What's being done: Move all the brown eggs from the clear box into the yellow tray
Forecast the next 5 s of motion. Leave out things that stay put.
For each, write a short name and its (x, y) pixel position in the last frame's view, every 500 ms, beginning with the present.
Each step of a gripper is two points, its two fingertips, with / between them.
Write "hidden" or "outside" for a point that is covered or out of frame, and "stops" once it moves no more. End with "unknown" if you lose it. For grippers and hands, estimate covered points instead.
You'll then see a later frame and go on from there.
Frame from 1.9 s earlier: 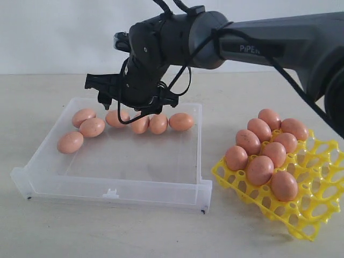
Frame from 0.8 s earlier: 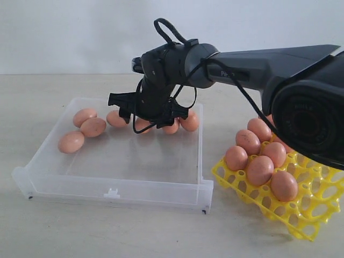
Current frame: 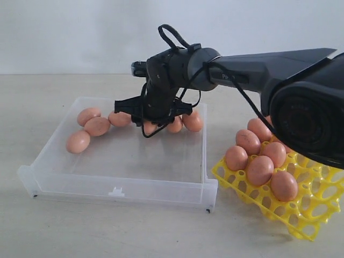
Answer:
brown egg: (174, 123) hidden hidden hidden hidden (305, 154) (307, 155) (307, 155) (307, 157) (306, 160) (303, 163)
brown egg: (150, 124) (143, 126) (136, 127) (133, 127) stops
robot's right gripper: (139, 122)/(160, 122) (130, 79)/(152, 77) (238, 87)/(263, 84) (292, 142)/(321, 141) (293, 147)/(322, 145) (289, 155)/(317, 152) (292, 156)/(320, 153) (292, 156)/(321, 154) (292, 156)/(321, 153) (291, 161)/(320, 158) (291, 160)/(319, 157)

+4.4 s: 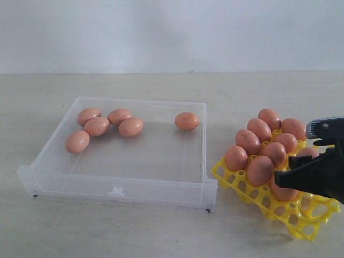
brown egg: (306, 160) (304, 162) (301, 165) (299, 167) (299, 167) (299, 167) (299, 167) hidden hidden hidden (299, 167)
brown egg: (131, 127) (131, 127) (131, 127) (131, 127) (131, 127) (131, 127) (131, 127) (131, 127) hidden hidden (137, 111)
brown egg: (77, 141) (77, 141) (77, 141) (77, 141) (77, 141) (77, 141) (77, 141) (77, 141) (78, 141) (80, 142) (84, 140)
robot's right gripper: (291, 161)/(320, 158) (291, 160)/(320, 157) (289, 160)/(320, 157) (300, 135)/(334, 132) (299, 63)/(335, 57) (132, 93)/(154, 79) (123, 125)/(124, 102) (122, 144)/(121, 110) (128, 141)/(128, 113) (127, 140)/(129, 119) (125, 120)/(138, 102)

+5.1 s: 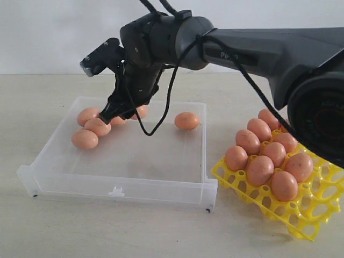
brown egg: (137, 111) (145, 145) (142, 141) hidden hidden hidden hidden hidden hidden hidden hidden
robot's right gripper: (123, 117)/(139, 102) (130, 147)/(152, 139) (128, 143)/(150, 136) (134, 103)/(158, 99) (306, 118)/(338, 116) (305, 132)/(335, 131) (307, 134)/(337, 133) (305, 132)/(335, 136) (306, 123)/(336, 128) (293, 125)/(321, 128) (289, 134)/(317, 137)

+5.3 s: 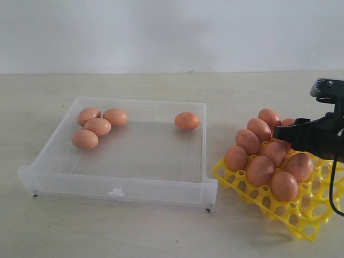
robot's right gripper: (289, 130)/(318, 133) (296, 136)/(324, 139) (296, 136)/(325, 139) (294, 139)/(324, 143) (301, 116)/(333, 120) (226, 58)/(257, 53) (97, 101)/(118, 84) (81, 121)/(96, 100) (78, 135)/(93, 114) (58, 136)/(69, 112) (70, 150)/(80, 125)

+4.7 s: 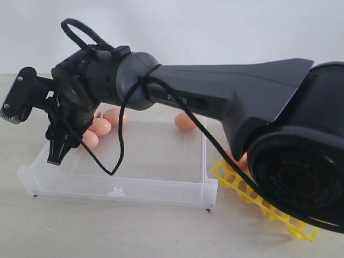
brown egg: (97, 127) (97, 127) (97, 127) (96, 129) (95, 132) (95, 134) (97, 132) stops
robot's right gripper: (62, 140)/(72, 117) (73, 141)/(85, 111) (72, 143)/(86, 115) (76, 149)/(86, 129) (66, 163)/(80, 137) (63, 159)/(75, 138) (67, 156)/(85, 139) (73, 94)/(94, 81) (79, 81)/(103, 68) (207, 64)/(237, 57) (313, 116)/outside

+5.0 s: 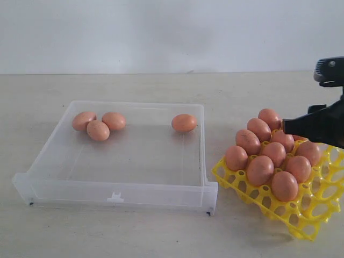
robot's right gripper: (309, 114)/(342, 113) (315, 133)/outside (336, 121)/outside (307, 128)/(335, 126) (310, 116)/(338, 114) (308, 125)/(336, 123) (308, 131)/(335, 129) (305, 132)/(332, 130) (308, 131)/(336, 129) (305, 133)/(332, 131) (308, 133)/(336, 132)

